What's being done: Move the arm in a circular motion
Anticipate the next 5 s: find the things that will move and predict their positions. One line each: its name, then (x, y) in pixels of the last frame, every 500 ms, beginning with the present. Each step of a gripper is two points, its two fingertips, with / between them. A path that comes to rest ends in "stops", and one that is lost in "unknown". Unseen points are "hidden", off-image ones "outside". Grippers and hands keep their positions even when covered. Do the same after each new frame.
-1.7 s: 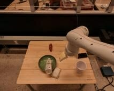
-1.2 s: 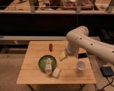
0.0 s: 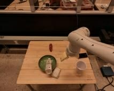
robot's right gripper: (75, 57)/(61, 61) (83, 58)/(70, 61) (89, 54)/(76, 56) (84, 51)/(72, 53) (74, 50)/(64, 52) (66, 49)/(55, 52) (58, 52)/(47, 57) (58, 57)/(46, 64) (69, 62)/(56, 69) (86, 62)/(73, 67) (92, 56)/(79, 59)

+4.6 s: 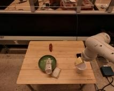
robot's right gripper: (89, 61)/(75, 66) (91, 54)/(79, 57) (83, 49)/(72, 52) (73, 47)/(63, 50) (63, 48)/(53, 52) (57, 51)/(47, 56) (61, 57)/(50, 64) (79, 60)/(67, 67) (91, 58)/(79, 62) (89, 52)/(78, 55) (80, 50)/(70, 53)

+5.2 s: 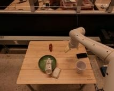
robot's right gripper: (76, 49)/(66, 52) (67, 51)/(57, 56) (65, 54)/(54, 61) (78, 58)/(67, 66) (91, 56)/(79, 62) (92, 53)/(80, 56) (82, 51)/(71, 53) (70, 49)/(60, 52) (59, 50)/(49, 56) (58, 59)/(47, 68) (79, 62)/(66, 70)

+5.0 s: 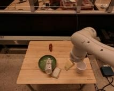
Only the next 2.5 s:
robot's right gripper: (79, 62)/(66, 70) (93, 56)/(80, 62) (88, 49)/(76, 54) (77, 46)/(67, 50) (67, 45)/(57, 51) (57, 50)/(48, 58)

